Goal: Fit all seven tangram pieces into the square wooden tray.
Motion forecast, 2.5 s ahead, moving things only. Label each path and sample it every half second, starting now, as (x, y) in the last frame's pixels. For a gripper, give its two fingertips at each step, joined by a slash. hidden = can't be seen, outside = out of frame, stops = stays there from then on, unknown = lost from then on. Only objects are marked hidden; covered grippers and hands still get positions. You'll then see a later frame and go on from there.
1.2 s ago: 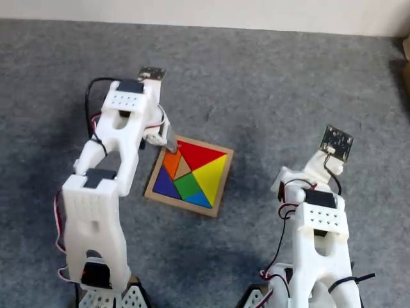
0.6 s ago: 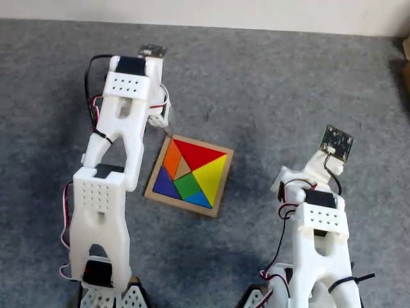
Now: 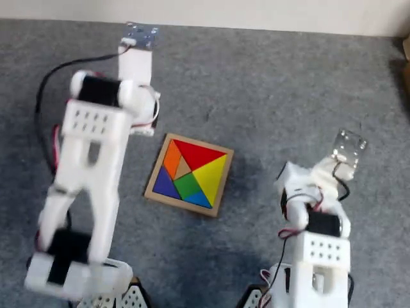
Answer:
left gripper: (145, 131)/(141, 130) (132, 147)/(128, 146) (119, 164)/(115, 163) (129, 194)/(124, 193) (131, 214)/(127, 212) (131, 220)/(126, 218)
right gripper: (281, 183)/(284, 179) (275, 178)/(278, 175) (268, 173)/(272, 170) (262, 197)/(266, 194) (259, 218)/(263, 215) (259, 221)/(263, 218)

